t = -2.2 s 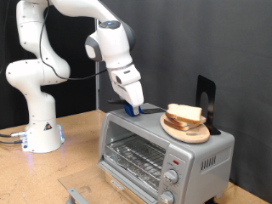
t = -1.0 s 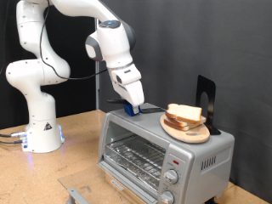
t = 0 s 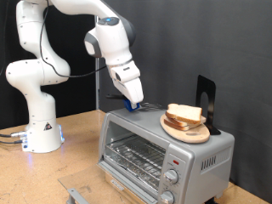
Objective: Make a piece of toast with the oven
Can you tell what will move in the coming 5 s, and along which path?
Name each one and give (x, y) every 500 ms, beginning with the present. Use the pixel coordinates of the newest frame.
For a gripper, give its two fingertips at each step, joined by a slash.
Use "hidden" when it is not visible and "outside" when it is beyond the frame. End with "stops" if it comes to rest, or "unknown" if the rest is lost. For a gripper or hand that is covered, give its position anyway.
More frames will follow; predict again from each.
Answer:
slotted spatula with blue grip block: (133, 103) (130, 93) (129, 83) (118, 87) (110, 91) (107, 91) (111, 90) (117, 87) (125, 91) (131, 95) (134, 99)
gripper: (133, 107)/(129, 103) (130, 97)/(126, 93) (125, 88)/(125, 83) (108, 91)/(112, 86) (98, 95)/(102, 89) (96, 95)/(100, 90) (97, 88)/(101, 83) (107, 86)/(111, 81) (115, 93)/(120, 87) (120, 97)/(125, 91) (123, 100)/(128, 95)

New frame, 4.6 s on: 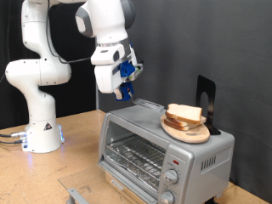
slotted spatula with blue grip block: (132, 96) (135, 100) (136, 101) (136, 102) (136, 102) (139, 101) (140, 101) (142, 102) (145, 103) (147, 103) (153, 104)
slice of white bread: (184, 113) (184, 113) (184, 113) (185, 113) (186, 113) (188, 113) (189, 113) stops
gripper: (121, 97)/(126, 92) (123, 101)/(128, 95) (124, 102)/(129, 96) (124, 103)/(129, 98) (125, 103)/(130, 97) (127, 102)/(132, 97) (128, 102)/(133, 97) (131, 102)/(135, 97) (133, 105)/(137, 100) (136, 104)/(140, 99) (142, 105)/(146, 100)

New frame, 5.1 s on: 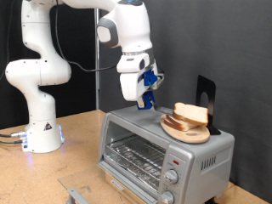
slotted spatula with blue grip block: (154, 104) (160, 107) (166, 111) (165, 109) (154, 100) (143, 98) (122, 100) (98, 103) (81, 104) (66, 121) (57, 152)
slice of white bread: (191, 114) (192, 116) (193, 116) (190, 112) (181, 102) (170, 98) (148, 100) (124, 102) (108, 104) (93, 122) (83, 154)
gripper: (143, 106)/(147, 101) (149, 109)/(154, 104) (156, 113)/(161, 108) (156, 115)/(159, 110) (146, 104)/(150, 99) (137, 101)/(141, 95) (112, 107)/(115, 100) (82, 109)/(85, 101) (66, 109)/(70, 101) (57, 124)/(61, 116) (44, 158)/(50, 150)

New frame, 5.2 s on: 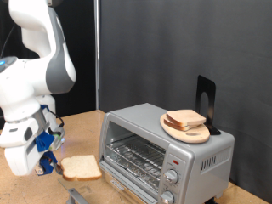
slotted spatula with blue grip block: (54, 164) (63, 167) (93, 160) (103, 157) (96, 157) (90, 157) (94, 154) (101, 150) (107, 147) (102, 148) (94, 151)
slice of white bread: (81, 168) (89, 171) (118, 162) (126, 161) (124, 161) (122, 162) (127, 159) (133, 156) (139, 153) (138, 154) (137, 155)
gripper: (43, 169)/(48, 160) (51, 173)/(57, 163) (82, 165)/(86, 157) (92, 161)/(96, 153) (90, 162)/(93, 154) (79, 161)/(82, 154) (82, 155)/(86, 148) (94, 152)/(97, 145) (100, 149)/(103, 143) (94, 151)/(96, 145) (83, 154)/(86, 148)

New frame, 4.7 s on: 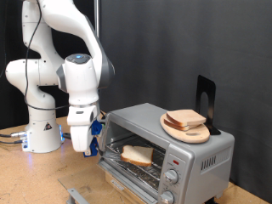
slotted spatula with blue grip block: (99, 150) (91, 151) (91, 149) (91, 145) (99, 144) (88, 143) (81, 138) (80, 123) (83, 105) (99, 97) (123, 89)
slice of white bread: (137, 155) (137, 156) (137, 155) (139, 154) (146, 153) stops
gripper: (89, 153)/(92, 146) (81, 155)/(84, 148) (81, 152)/(84, 145) (81, 148)/(84, 141) (89, 147)/(93, 141) (80, 147)/(82, 140) (69, 144)/(72, 136) (69, 127)/(71, 119) (68, 113)/(70, 105) (90, 101)/(91, 94) (118, 95)/(118, 88)

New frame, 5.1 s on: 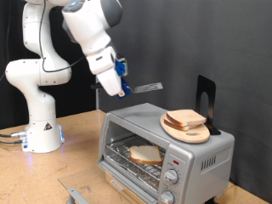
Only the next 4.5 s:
slotted spatula with blue grip block: (128, 88) (142, 91) (147, 102) (149, 108) (149, 110) (148, 109) (146, 110) (146, 110) (147, 110) (148, 109)
gripper: (123, 94)/(122, 88) (138, 96)/(137, 91) (143, 106)/(142, 101) (144, 113)/(142, 102) (146, 113)/(142, 103) (147, 111)/(142, 103) (144, 112)/(139, 106) (140, 118)/(136, 112) (142, 117)/(137, 110) (145, 110)/(141, 103)

